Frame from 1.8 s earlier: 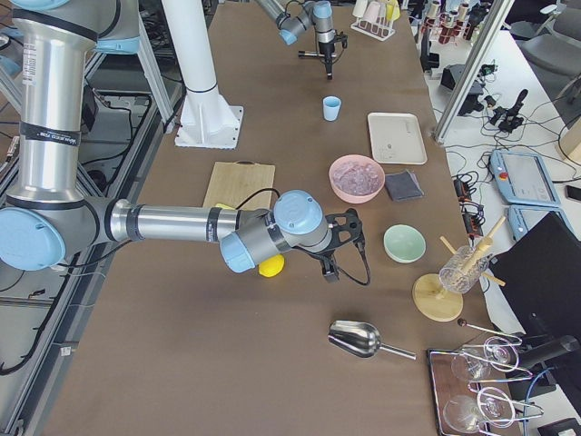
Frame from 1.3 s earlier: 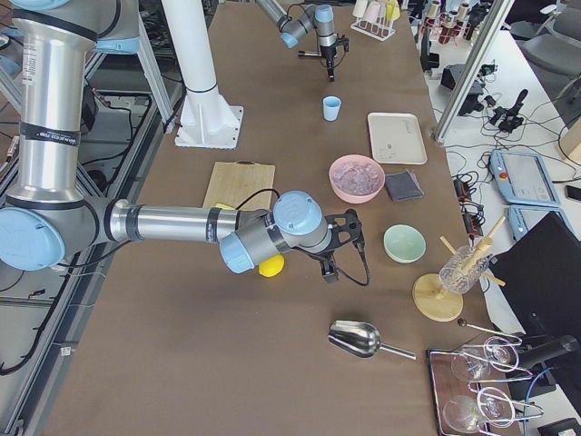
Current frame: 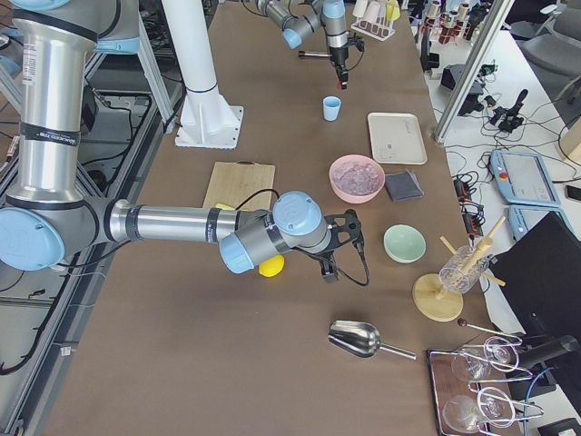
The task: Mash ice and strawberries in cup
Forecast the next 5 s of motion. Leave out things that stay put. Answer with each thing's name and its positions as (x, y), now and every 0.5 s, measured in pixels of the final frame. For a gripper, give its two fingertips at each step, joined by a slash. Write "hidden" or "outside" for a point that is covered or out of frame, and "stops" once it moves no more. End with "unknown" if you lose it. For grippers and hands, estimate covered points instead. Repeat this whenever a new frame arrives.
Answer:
steel muddler with black tip: (317, 54) (317, 54) (317, 54) (317, 54) (317, 54) (317, 54) (319, 53) (326, 49) (333, 53) (341, 59) (348, 66)
robot's left gripper: (341, 88)/(343, 91) (338, 95)/(340, 98) (332, 87)/(337, 95) (329, 67)/(332, 77) (328, 49)/(328, 59) (329, 49)/(329, 58) (328, 55)/(328, 58) (332, 52)/(332, 55) (366, 44)/(365, 46) (377, 45)/(376, 47) (362, 56)/(360, 58)
robot's right gripper: (326, 242)/(334, 273) (326, 243)/(334, 274) (325, 243)/(333, 274) (325, 243)/(333, 274) (326, 243)/(333, 274) (326, 243)/(334, 274) (327, 242)/(335, 273) (326, 242)/(334, 273) (322, 242)/(330, 273) (317, 242)/(324, 273) (309, 265)/(312, 297)

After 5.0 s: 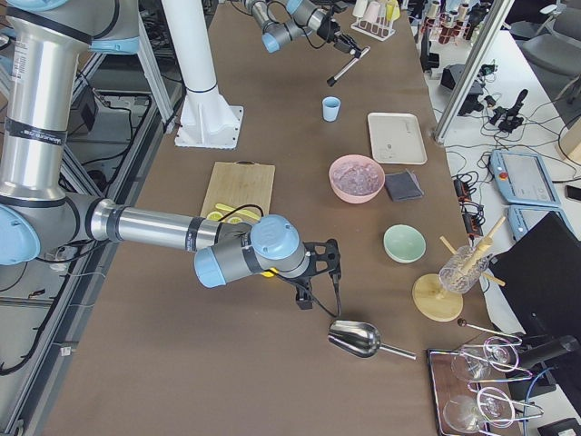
steel muddler with black tip: (349, 66) (350, 71) (352, 76) (354, 79) (354, 80) (352, 82) (348, 85) (343, 88) (341, 88) (343, 85) (347, 80)
robot's left gripper: (362, 57)/(360, 58) (363, 56)/(360, 59) (364, 62)/(362, 64) (366, 73)/(363, 76) (366, 73)/(364, 75) (367, 65)/(365, 68) (358, 68)/(355, 71) (352, 76)/(349, 79) (351, 80)/(348, 83) (353, 72)/(350, 75) (349, 80)/(346, 83)
robot's right gripper: (308, 269)/(310, 301) (291, 302)/(288, 336) (275, 315)/(275, 350) (274, 316)/(274, 352) (279, 316)/(279, 352) (285, 314)/(286, 350) stops

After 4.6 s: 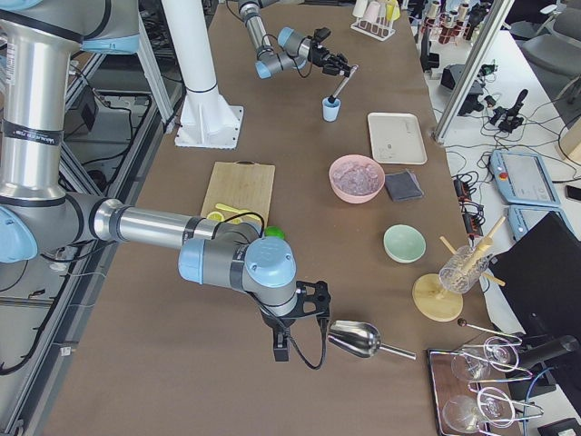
steel muddler with black tip: (343, 84) (349, 79) (355, 73) (368, 50) (363, 46) (349, 51) (335, 57) (331, 62) (337, 66) stops
robot's left gripper: (352, 73)/(349, 76) (349, 79)/(346, 83) (366, 62)/(363, 65) (385, 44)/(383, 45) (375, 30)/(375, 30) (351, 30)/(351, 30) (330, 34)/(329, 34) (327, 39)/(326, 40) (333, 40)/(332, 42) (333, 36)/(332, 40) (338, 17)/(336, 22)

